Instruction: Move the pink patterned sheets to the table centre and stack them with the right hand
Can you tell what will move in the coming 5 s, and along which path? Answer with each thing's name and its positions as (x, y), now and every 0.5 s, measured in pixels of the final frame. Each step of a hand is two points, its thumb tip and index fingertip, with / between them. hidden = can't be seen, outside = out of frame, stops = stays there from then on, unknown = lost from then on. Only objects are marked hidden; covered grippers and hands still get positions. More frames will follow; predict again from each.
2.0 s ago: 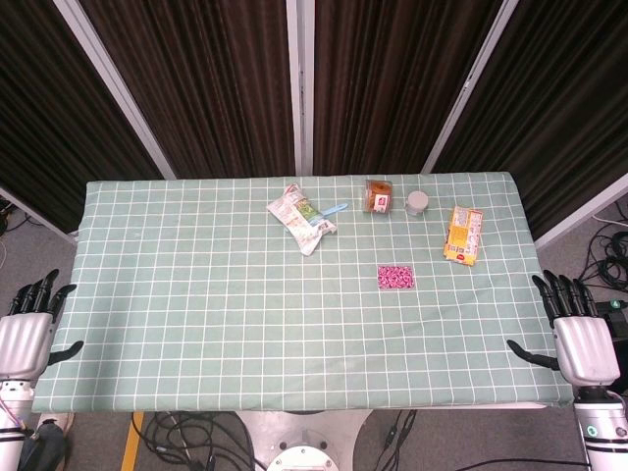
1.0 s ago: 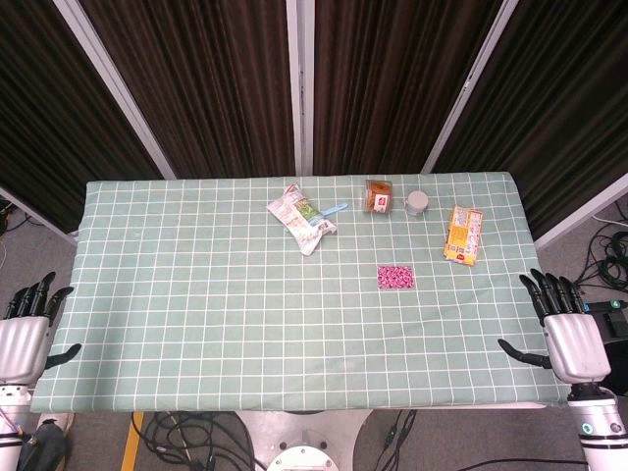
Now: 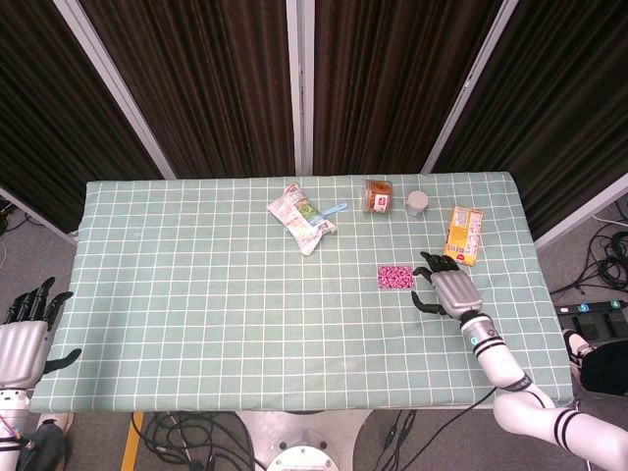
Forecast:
pink patterned sheet: (395, 277) (395, 277) (381, 280) (371, 283) (371, 283) (356, 287) (342, 291) stops
pink patterned sheet: (395, 277) (395, 277) (395, 277) (395, 277) (394, 278) (390, 278) (389, 278) (389, 278) (388, 295) (388, 302) (388, 302)
right hand: (412, 291)/(413, 273) (400, 287)/(403, 272) (381, 290)/(383, 274) (350, 301)/(350, 285) (380, 291)/(383, 273) (368, 299)/(369, 282) (367, 295)/(367, 278) (381, 290)/(383, 273) (388, 313)/(389, 294) (399, 308)/(397, 281) (399, 292)/(395, 265)

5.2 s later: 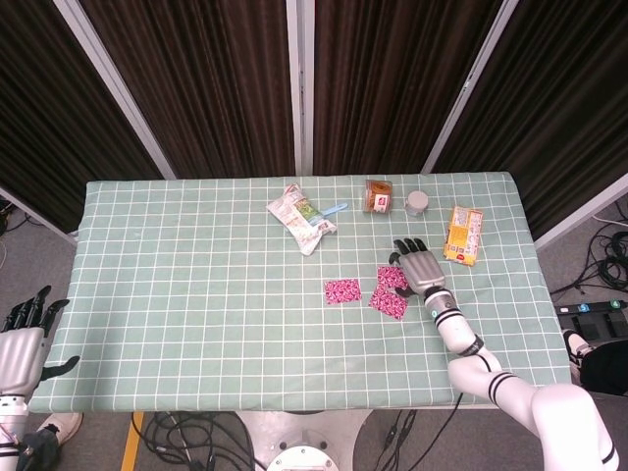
pink patterned sheet: (395, 277) (395, 277) (395, 277) (395, 277) (381, 279) (355, 285) (339, 292) stops
right hand: (395, 288)/(391, 263) (394, 288)/(391, 264) (396, 289)/(391, 265) (395, 289)/(391, 265) (381, 291)/(376, 266) (356, 297)/(350, 272) (341, 304)/(334, 278) (344, 304)/(336, 278) (348, 301)/(339, 271) (368, 307)/(364, 274) (385, 315)/(385, 285)

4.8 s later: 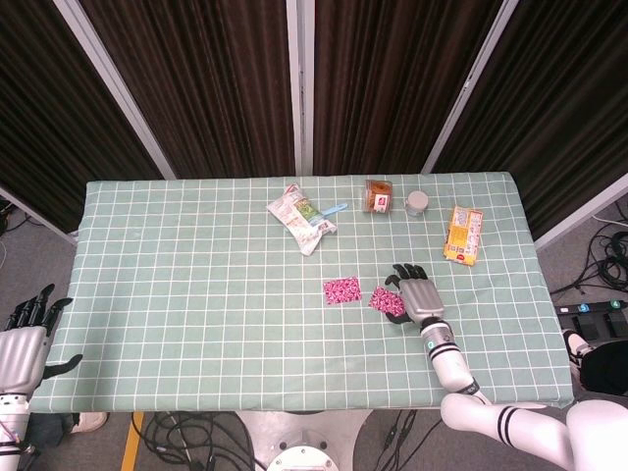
pink patterned sheet: (388, 302) (388, 302) (387, 302) (387, 300) (368, 294) (343, 290) stops
right hand: (386, 314)/(386, 284) (384, 317)/(384, 287) (384, 315)/(385, 287) (384, 312)/(385, 285) (368, 306)/(364, 281) (347, 301)/(339, 278) (342, 301)/(330, 278) (342, 301)/(328, 277) (343, 302)/(329, 278) (350, 298)/(337, 271) (376, 283)/(364, 247)

